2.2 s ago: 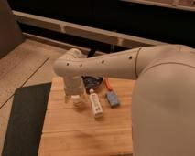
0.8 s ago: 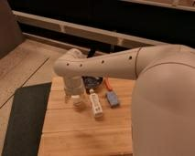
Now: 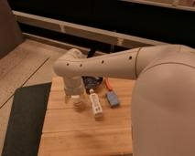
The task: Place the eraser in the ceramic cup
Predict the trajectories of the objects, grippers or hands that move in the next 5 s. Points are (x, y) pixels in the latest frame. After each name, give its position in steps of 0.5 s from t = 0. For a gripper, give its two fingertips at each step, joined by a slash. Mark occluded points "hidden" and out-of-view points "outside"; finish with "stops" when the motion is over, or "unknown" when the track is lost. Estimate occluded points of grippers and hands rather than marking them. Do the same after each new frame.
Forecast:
robot's right gripper: (68, 102)/(87, 100) (65, 90)/(84, 88) (65, 85)/(84, 83) (66, 82)/(84, 79) (61, 76)/(77, 71) (60, 73)/(75, 69) (61, 76)/(76, 69) (58, 76)/(72, 69) (59, 77)/(72, 71) (57, 83)/(70, 77) (61, 84)/(73, 78)

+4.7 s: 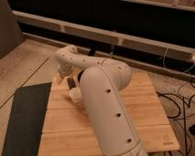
dark rectangular eraser: (71, 83) (71, 83) (71, 83) (71, 83) (71, 83) (71, 83) (68, 78) (65, 72) (63, 67) (61, 63) (61, 65)
robot's right gripper: (59, 84)/(72, 78) (62, 83)/(74, 78) (62, 84)/(75, 79) (63, 85)/(76, 80) (64, 86)/(77, 82) (69, 85)/(73, 84) (68, 76)/(69, 76) (62, 65)/(63, 64) (59, 60)/(60, 59) (62, 63)/(63, 62) (62, 65)/(63, 64)

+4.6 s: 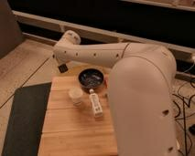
dark rectangular eraser: (60, 63) (61, 65) (62, 68) (63, 71) (65, 75) (67, 79) (68, 81) (69, 82) (68, 81) (67, 83) (69, 84)
robot's right gripper: (62, 63)/(63, 63) (62, 65)/(63, 64) (59, 67)/(61, 67) (63, 70)/(64, 69) (65, 74)/(66, 73) (71, 80)/(72, 79) (71, 81)/(72, 81) (71, 81)/(72, 80) (70, 81)/(71, 80) (69, 83)/(70, 82) (71, 84)/(72, 83)

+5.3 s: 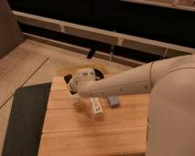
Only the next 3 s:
dark rectangular eraser: (71, 84) (71, 87) (72, 87) (72, 87) (72, 87) (72, 88) (71, 92)
robot's right gripper: (72, 84)/(73, 83) (72, 86)/(73, 85) (73, 86)/(74, 85) (72, 87)/(73, 86) (73, 85)/(74, 85) (71, 89)/(75, 86) (70, 93)/(75, 90)

